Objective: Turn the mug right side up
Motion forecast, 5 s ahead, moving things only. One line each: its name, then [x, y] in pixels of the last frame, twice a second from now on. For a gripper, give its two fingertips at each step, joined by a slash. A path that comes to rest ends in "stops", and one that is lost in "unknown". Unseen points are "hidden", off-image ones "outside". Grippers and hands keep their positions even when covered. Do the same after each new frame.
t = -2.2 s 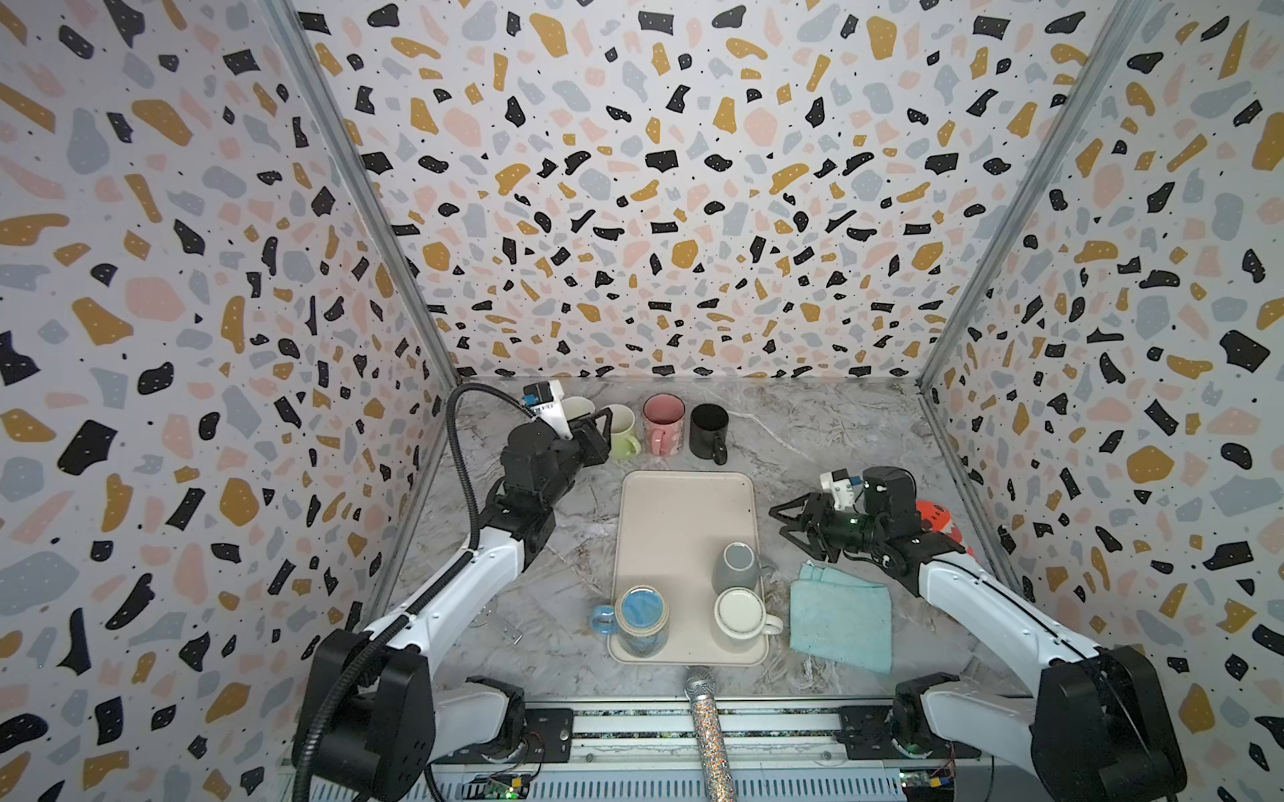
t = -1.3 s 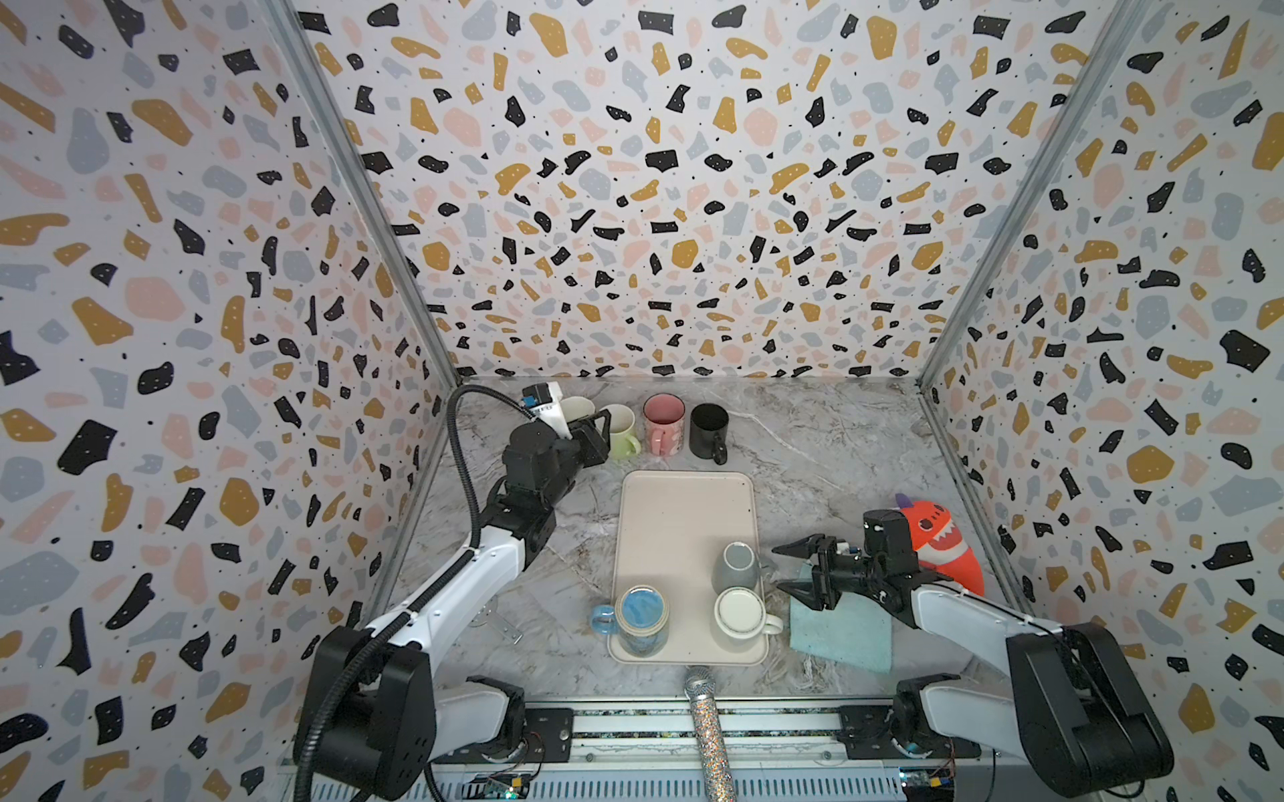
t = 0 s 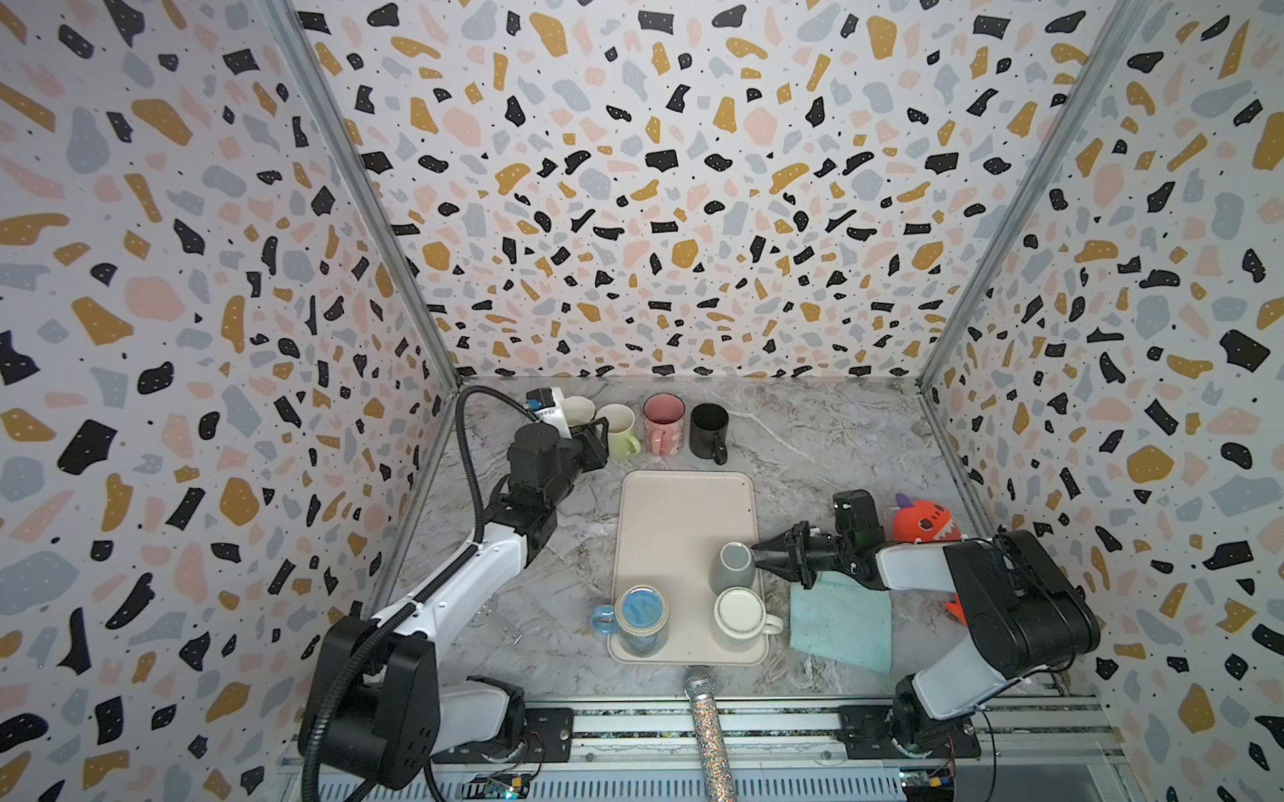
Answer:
small gray mug: [734, 567] [738, 571] [740, 549] [748, 523] [730, 495] [734, 479] [738, 463] [740, 452] stops
robot's left gripper: [586, 426]/[604, 421] [584, 428]/[602, 422] [583, 427]/[601, 422] [584, 422]/[603, 417] [597, 402]/[614, 399] [638, 395]/[656, 399] [677, 438]/[692, 449] [687, 440]/[701, 455] [696, 449]/[709, 468] [699, 458]/[712, 476] [706, 463]/[714, 476]
robot's right gripper: [753, 549]/[756, 564] [747, 542]/[748, 550] [738, 516]/[739, 520] [740, 488]/[740, 490] [710, 464]/[712, 464] [706, 483]/[708, 480] [711, 479]/[713, 476] [707, 473]/[709, 470] stops

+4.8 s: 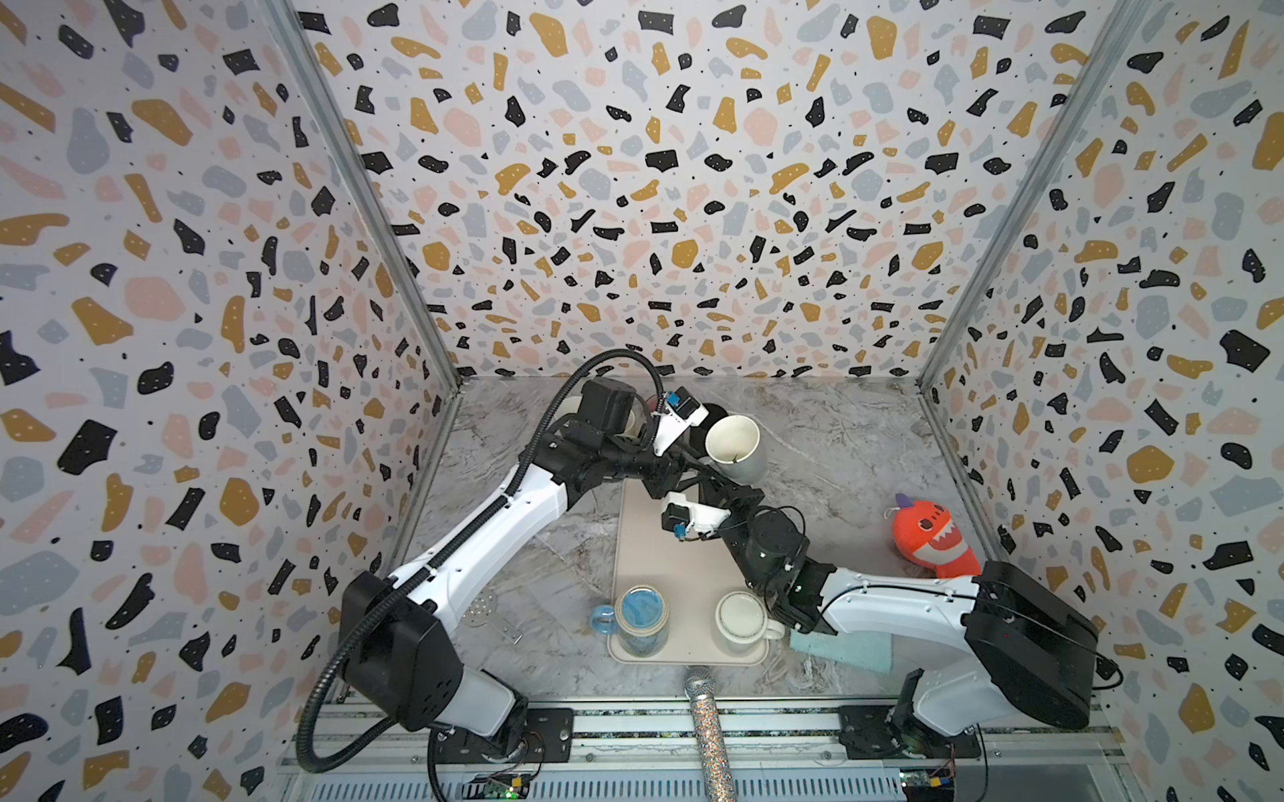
small gray mug: [734, 449] [734, 445] [737, 444] [735, 442] [730, 441] [743, 429] [755, 416] [757, 419] stops
robot's left gripper: [701, 460]/[713, 476] [711, 466]/[713, 470] [712, 465]/[715, 469] [714, 458]/[717, 462] [712, 460]/[716, 462] [741, 439]/[745, 442] [748, 427]/[752, 429] [750, 438]/[754, 440] stops
robot's right gripper: [703, 467]/[705, 464] [703, 467]/[705, 464] [707, 469]/[711, 462] [715, 473]/[725, 460] [783, 444]/[807, 434] [809, 445]/[838, 437] [826, 452]/[856, 445] stops

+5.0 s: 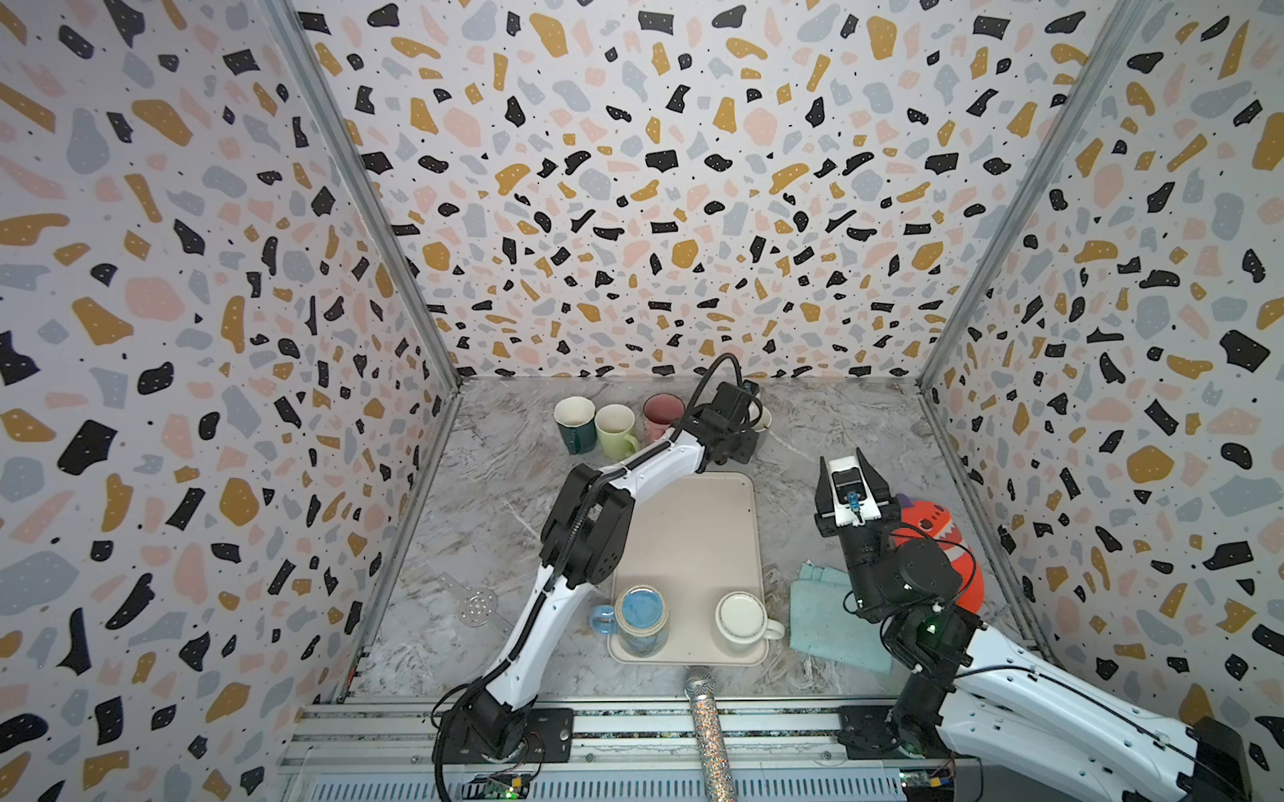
robot's left gripper: [742, 437]/[752, 442] [725, 425]/[739, 431] [634, 423]/[654, 427] [608, 421]/[634, 424] [602, 423]/[629, 425] [602, 423]/[629, 424] stops
robot's right gripper: [823, 458]/[855, 450] [778, 450]/[813, 437] [769, 475]/[791, 475] [773, 556]/[783, 577] [784, 581]/[791, 613] [776, 622]/[785, 661] [774, 610]/[778, 648] [769, 611]/[772, 633] [764, 605]/[766, 626] [762, 606]/[763, 614] [764, 597]/[765, 605]

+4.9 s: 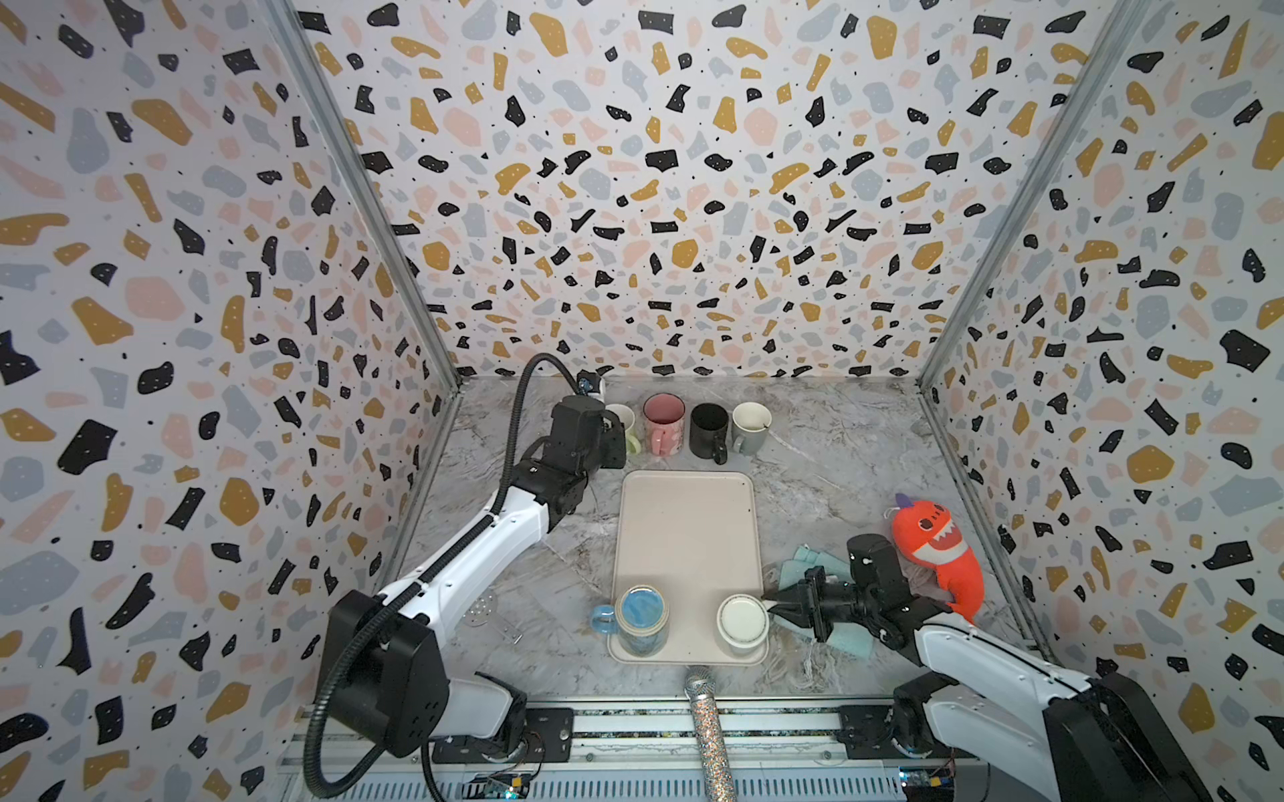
white mug with red interior: [742, 626] [751, 604] [755, 586] [743, 561] [729, 531] [736, 506] [745, 478] [748, 468] stops
robot's left gripper: [594, 428]/[621, 429] [593, 430]/[621, 431] [596, 431]/[623, 431] [605, 422]/[631, 422] [626, 405]/[651, 409] [655, 379]/[678, 389] [699, 445]/[714, 464] [703, 463]/[718, 483] [709, 464]/[722, 482] [717, 473]/[726, 487] [720, 477]/[723, 481]
robot's right gripper: [763, 599]/[764, 607] [763, 573]/[765, 580] [754, 553]/[756, 557] [735, 520]/[737, 523] [703, 525]/[707, 523] [706, 523]/[709, 519] [711, 493]/[714, 490] stops

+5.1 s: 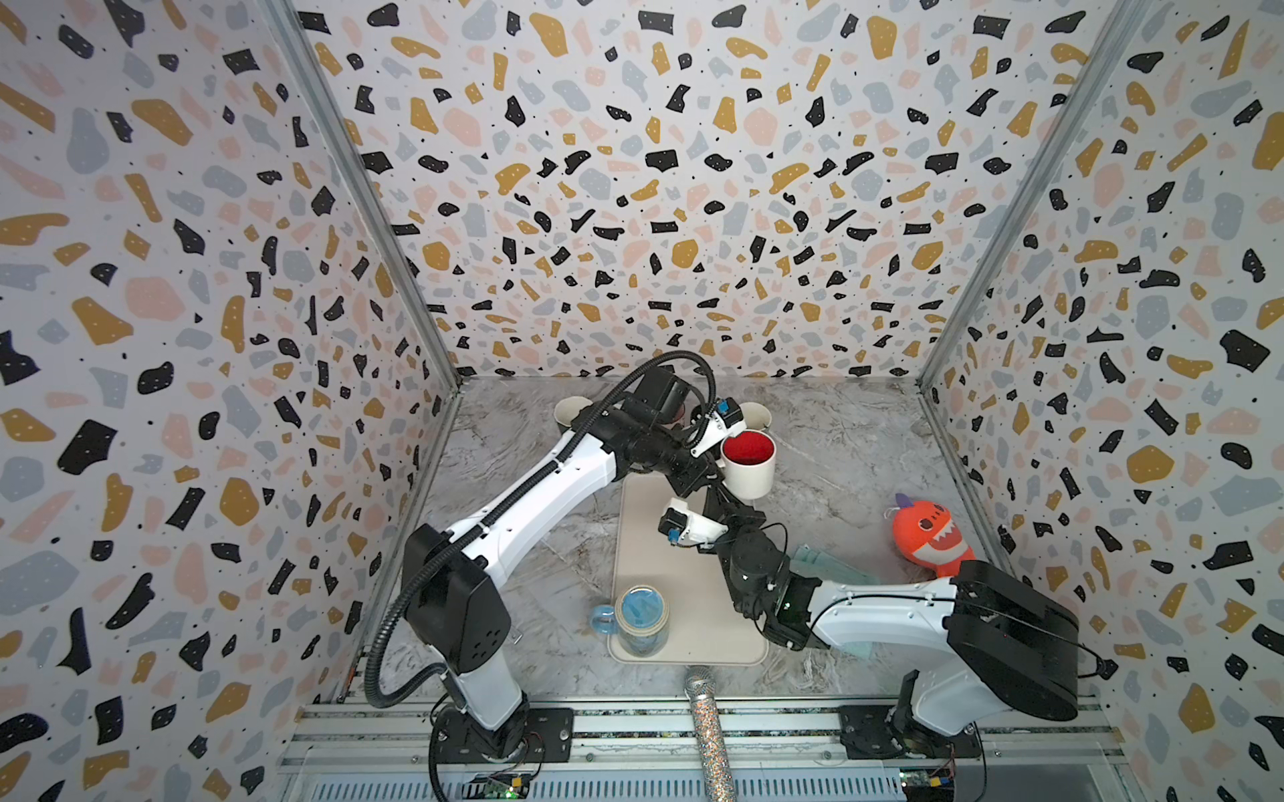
white mug with red interior: [746, 465] [740, 445] [738, 427] [767, 462] [787, 468] [793, 465] stops
robot's left gripper: [720, 476]/[723, 481] [710, 463]/[714, 467] [718, 442]/[722, 445] [751, 481]/[755, 484] [773, 477]/[777, 480] [781, 485]/[785, 488] [782, 476]/[786, 479] [777, 471]/[788, 479] [774, 472]/[787, 481] [744, 448]/[761, 460] [592, 460]/[618, 456]
robot's right gripper: [713, 484]/[716, 481] [731, 478]/[745, 467] [785, 465]/[807, 457] [827, 450]/[851, 446] [836, 450]/[860, 447] [843, 451]/[867, 448] [843, 451]/[867, 448] [842, 450]/[866, 447] [837, 452]/[861, 449] [802, 458]/[830, 452] [751, 459]/[779, 450]

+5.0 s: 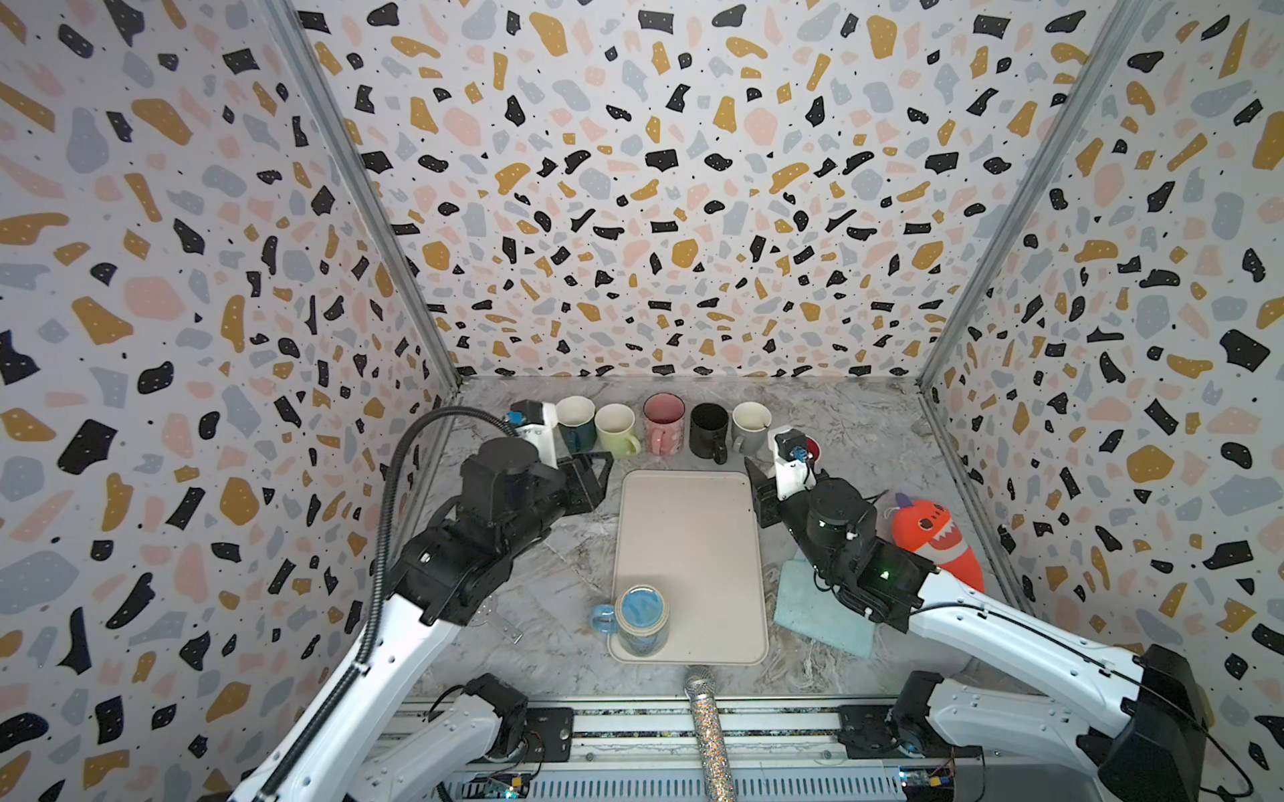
blue and beige mug: [638, 620] [638, 620] [638, 620] [638, 620] [638, 620] [638, 620] [640, 616] [640, 614] [643, 610] [644, 583] [634, 559]
robot's left gripper: [587, 463]/[612, 457] [592, 549]/[599, 529] [572, 573]/[567, 552] [569, 608]/[566, 584] [582, 632]/[582, 607] [592, 627]/[592, 602] [603, 614]/[602, 593] [610, 602]/[609, 584] [615, 595]/[615, 584] [622, 558]/[621, 548] [631, 519]/[633, 512]
robot's right gripper: [748, 459]/[776, 450] [739, 463]/[766, 454] [738, 457]/[765, 449] [731, 449]/[758, 442] [725, 451]/[751, 444] [718, 456]/[743, 449] [719, 459]/[743, 451] [720, 458]/[745, 451] [721, 458]/[746, 451] stops

